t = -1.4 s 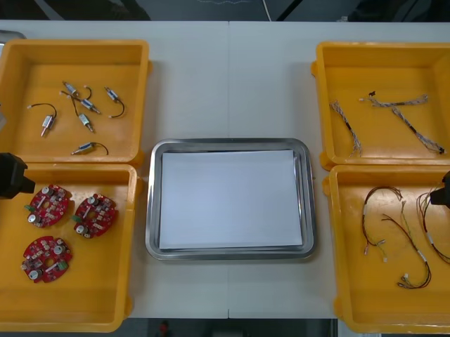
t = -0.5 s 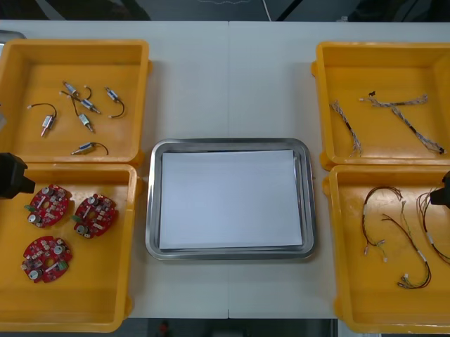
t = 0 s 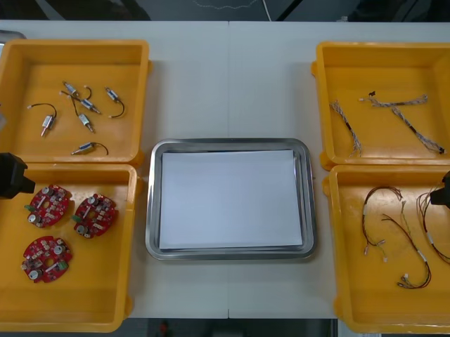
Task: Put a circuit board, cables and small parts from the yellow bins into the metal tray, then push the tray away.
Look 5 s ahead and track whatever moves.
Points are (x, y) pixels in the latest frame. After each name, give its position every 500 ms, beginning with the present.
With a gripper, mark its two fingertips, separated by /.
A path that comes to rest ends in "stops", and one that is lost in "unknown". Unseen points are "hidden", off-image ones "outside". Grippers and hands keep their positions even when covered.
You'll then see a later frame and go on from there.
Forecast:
left gripper: (27, 166)/(34, 188) (27, 166)/(34, 188) (27, 166)/(34, 188) (27, 166)/(34, 188) (27, 166)/(34, 188) (27, 168)/(35, 189) (31, 175)/(39, 194) (29, 184)/(38, 201) (25, 191)/(35, 205) (28, 197)/(38, 211) (33, 204)/(43, 219)
right gripper: (430, 199)/(444, 179) (430, 199)/(444, 179) (430, 199)/(444, 179) (430, 199)/(444, 179) (430, 199)/(444, 179) (431, 202)/(444, 183) (436, 221)/(447, 202) (438, 230)/(449, 212) (437, 235)/(449, 219) (430, 240)/(444, 226) (423, 245)/(435, 233)

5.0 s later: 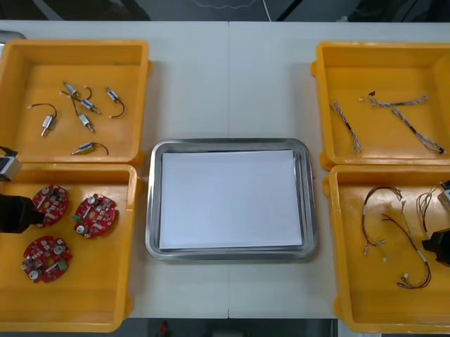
round red circuit board: (47, 206) (47, 205) (46, 205) (46, 204) (38, 201) (31, 200) stops
red, black and yellow cable: (432, 232) (437, 221) (442, 210) (447, 199) (448, 188) (446, 182) (425, 183) (411, 185) (413, 188) (415, 191) (415, 191)
left gripper: (33, 204)/(43, 219) (35, 205)/(45, 219) (37, 205)/(48, 219) (39, 206)/(51, 219) (36, 206)/(45, 219) (31, 208)/(38, 221) (19, 202)/(26, 217) (16, 196)/(25, 212) (29, 196)/(41, 212) (37, 197)/(50, 212) (39, 199)/(50, 212)
right gripper: (423, 245)/(435, 233) outside outside outside outside (447, 191)/(449, 186) (429, 191)/(432, 186) (416, 193)/(419, 187) (417, 196)/(421, 190) stops

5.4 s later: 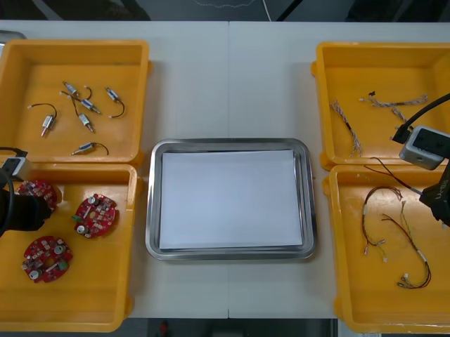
round red circuit board: (36, 201) (20, 200) (11, 196) (39, 183) (113, 180) (178, 188) (190, 203) (196, 214) (194, 218) stops
red, black and yellow cable: (416, 192) (417, 192) (418, 192) (418, 192) (418, 192) (420, 193) (420, 194) (421, 194) (421, 194) (422, 196) (403, 187)
left gripper: (40, 201)/(50, 213) (23, 201)/(32, 214) (13, 199)/(21, 213) (40, 188)/(47, 201) (112, 186)/(120, 199) (179, 197)/(186, 209) (190, 210)/(197, 222) (195, 220)/(203, 231) (192, 220)/(202, 234) (188, 218)/(201, 236) (165, 180)/(174, 197)
right gripper: (420, 199)/(423, 193) (421, 199)/(424, 193) (421, 199)/(425, 193) (422, 199)/(425, 194) (422, 199)/(425, 194) (423, 199)/(427, 194) (424, 200)/(427, 194) (424, 200)/(428, 195) (425, 201)/(428, 195) (425, 202)/(429, 197) (409, 194)/(411, 189)

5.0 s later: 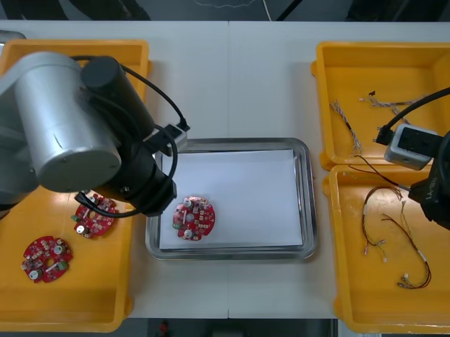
red, black and yellow cable: (403, 187) (338, 183) (291, 195) (268, 208) (263, 214) stops
small silver motor with wire: hidden hidden (47, 119) (47, 119) (47, 119) (47, 119) (47, 119) (47, 119) (48, 119) (47, 119) (40, 113)
left gripper: (165, 180)/(174, 197) (135, 133)/(137, 153) (87, 112)/(89, 133) (59, 97)/(63, 118) (53, 93)/(57, 110) (51, 97)/(58, 111) (51, 103)/(60, 115) (50, 110)/(62, 121) (47, 117)/(58, 125) (44, 120)/(53, 125) (38, 114)/(45, 119)
right gripper: (409, 194)/(411, 189) (343, 193)/(345, 188) (293, 206)/(294, 201) (270, 219)/(272, 213) (267, 227)/(268, 221) (267, 229)/(269, 221) (268, 230)/(270, 216) (269, 210)/(273, 193) (297, 151)/(305, 134) (355, 101)/(364, 84) (409, 87)/(416, 71)

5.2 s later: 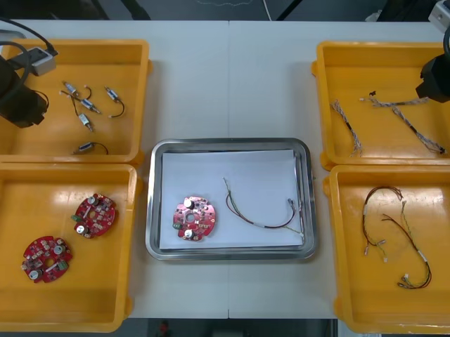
small silver motor with wire: (36, 107) (48, 110) hidden hidden hidden hidden hidden hidden (184, 173) stops
grey twisted cable: (418, 133) (418, 133) (418, 133) (418, 133) (418, 133) (418, 133) (418, 133) (416, 134) (413, 125) (419, 103) (424, 81)
left gripper: (34, 108)/(41, 113) (46, 111)/(54, 115) (124, 138)/(131, 143) (169, 162)/(176, 167) (177, 170)/(184, 175) (180, 173)/(187, 178) (179, 171)/(189, 180) (176, 169)/(191, 181) (159, 140)/(172, 152) (131, 117)/(138, 133) (103, 94)/(104, 114)
right gripper: (417, 92)/(423, 74) (425, 125)/(430, 105) (425, 111)/(430, 93) (422, 120)/(427, 103) (416, 131)/(423, 114) (408, 136)/(415, 122) (405, 134)/(411, 122) (409, 130)/(413, 125) (409, 120)/(412, 115) (415, 101)/(418, 96) (421, 83)/(425, 77)

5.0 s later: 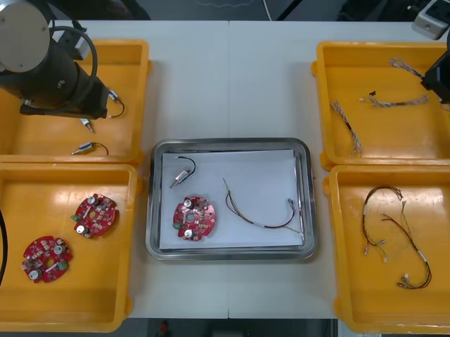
grey twisted cable: (424, 81) (349, 100) (290, 148) (270, 162) (266, 168) stops
small silver motor with wire: hidden hidden (75, 91) (75, 91) (75, 91) (75, 91) (74, 91) hidden hidden (72, 92) (66, 81)
left gripper: (103, 94)/(104, 114) (88, 83)/(89, 103) (83, 69)/(85, 87) (81, 61)/(85, 78) (81, 65)/(84, 80) (78, 77)/(81, 92) (76, 82)/(77, 97) (76, 85)/(76, 96) (75, 87)/(74, 96) (72, 87)/(71, 95) (67, 74)/(65, 82)
right gripper: (421, 83)/(425, 77) (345, 100)/(347, 95) (288, 151)/(289, 145) (265, 164)/(267, 158) (258, 171)/(259, 166) (257, 176)/(259, 163) (263, 172)/(267, 156) (281, 141)/(287, 124) (318, 118)/(325, 102) (374, 134)/(382, 117) (413, 157)/(424, 141)

